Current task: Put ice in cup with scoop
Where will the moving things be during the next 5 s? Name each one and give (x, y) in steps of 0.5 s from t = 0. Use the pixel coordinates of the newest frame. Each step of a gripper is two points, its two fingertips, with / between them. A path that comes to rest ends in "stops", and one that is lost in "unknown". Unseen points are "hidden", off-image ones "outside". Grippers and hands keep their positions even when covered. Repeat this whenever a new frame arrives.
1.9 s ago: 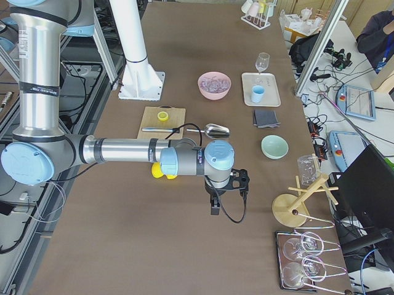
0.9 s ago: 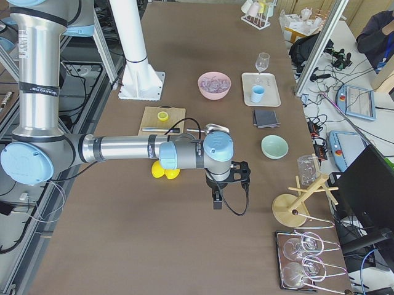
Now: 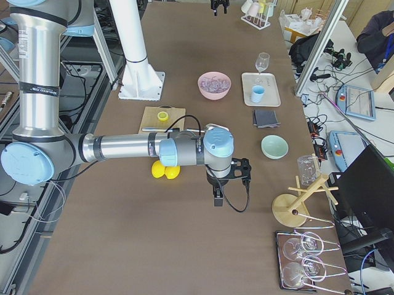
robot's left gripper: (224, 15)/(215, 17) (221, 30)/(210, 30) (217, 46)/(205, 44) (219, 52)/(206, 51) (216, 55)/(204, 54) (211, 63)/(198, 62) (207, 66)/(195, 65) (210, 70)/(197, 69) (210, 72)/(197, 72) (214, 71)/(201, 72) (215, 71)/(201, 72)
robot's right gripper: (217, 181)/(218, 202) (218, 173)/(220, 193) (218, 150)/(220, 168) (218, 130)/(218, 147) (210, 123)/(209, 137) (199, 123)/(198, 135) (194, 124)/(194, 136) (192, 126)/(192, 138) (192, 127)/(192, 139) (192, 128)/(192, 139) (192, 132)/(192, 135)

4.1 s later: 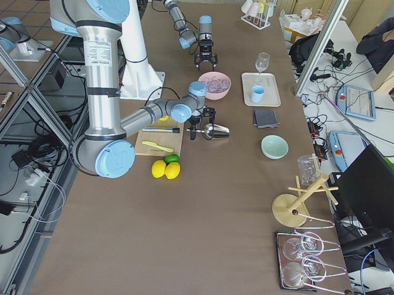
metal scoop: (213, 131) (213, 131) (213, 131) (213, 131) (219, 128) (226, 124) (229, 120) (229, 115) (220, 103) (211, 95) (203, 87)
robot's left gripper: (211, 72)/(198, 72) (214, 71)/(201, 72) (215, 71)/(202, 72) (215, 71)/(202, 73) (215, 72)/(202, 73) (216, 74)/(203, 76) (216, 76)/(203, 77) stops
robot's right gripper: (192, 127)/(192, 139) (192, 128)/(192, 139) (192, 132)/(192, 135) (192, 132)/(192, 134) (191, 127)/(191, 130) (202, 130)/(203, 133) (209, 130)/(212, 133) (213, 126)/(216, 128) (208, 112)/(212, 114) (198, 100)/(201, 101) (187, 89)/(190, 91)

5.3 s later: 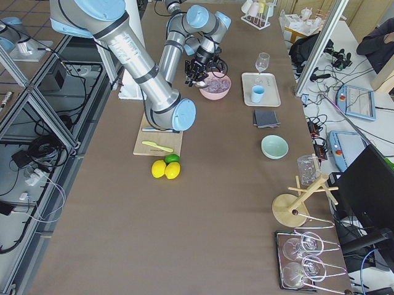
metal scoop: (198, 83) (200, 81) (202, 80) (198, 80) (200, 81) (202, 83) (204, 84) (205, 86) stops
robot's right gripper: (186, 85)/(189, 87) (188, 81)/(190, 83) (188, 79)/(190, 81) (186, 78)/(189, 80) (187, 79)/(189, 81) (188, 80)/(191, 82) (192, 84)/(195, 85) (195, 86)/(198, 87) (197, 90)/(199, 92) (196, 92)/(199, 94) (196, 93)/(199, 95)

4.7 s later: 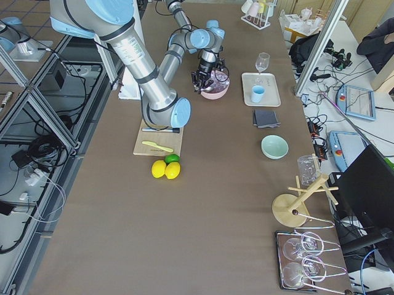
pink bowl of ice: (213, 85) (212, 85) (212, 84) (211, 84) (209, 83) (207, 83) (205, 82) (205, 82) (208, 83) stops
robot's right gripper: (195, 93)/(198, 94) (198, 95)/(201, 96) (199, 98)/(202, 99) (201, 101)/(204, 102) (202, 101)/(205, 102) (199, 98)/(202, 99) (196, 96)/(200, 97) (195, 95)/(198, 96) (195, 93)/(198, 94) (197, 92)/(200, 93) (198, 88)/(201, 89)

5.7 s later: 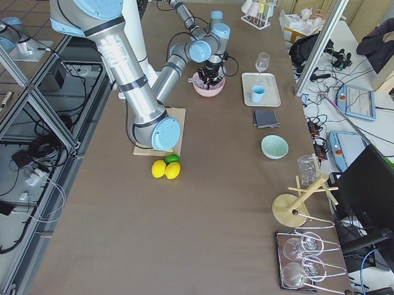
metal scoop: (215, 78) (222, 79) (229, 79) (236, 79) (241, 78) (246, 77) (247, 78) (246, 79) (246, 80) (244, 79) (244, 78)
robot's left gripper: (219, 67)/(207, 66) (216, 64)/(204, 63) (209, 55)/(197, 54) (207, 48)/(195, 47) (213, 37)/(203, 36) (219, 24)/(211, 26) (218, 10)/(214, 14) outside/(212, 4) outside/(211, 1) stops
robot's right gripper: (204, 87)/(207, 89) (209, 89)/(211, 91) (210, 87)/(212, 90) (216, 86)/(218, 89) (217, 85)/(219, 87) (223, 80)/(224, 82) (228, 78)/(229, 81) (227, 78)/(228, 80) (226, 77)/(226, 80) (224, 75)/(224, 77) (227, 71)/(227, 74)

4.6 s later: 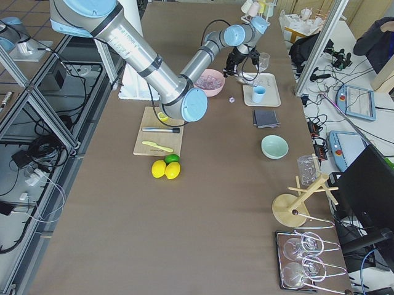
metal scoop: (244, 79) (244, 77) (244, 76) (244, 75) (233, 86) (223, 98) (215, 109) (215, 116) (215, 123) (216, 126) (216, 126)
robot's right gripper: (224, 74)/(224, 77) (227, 71)/(227, 74) (228, 70)/(228, 73) (224, 70)/(225, 73) (212, 79)/(213, 82) (198, 96)/(199, 99) (193, 110)/(193, 113) (191, 119)/(191, 122) (194, 125)/(194, 128) (196, 128)/(196, 131) (197, 128)/(197, 131)

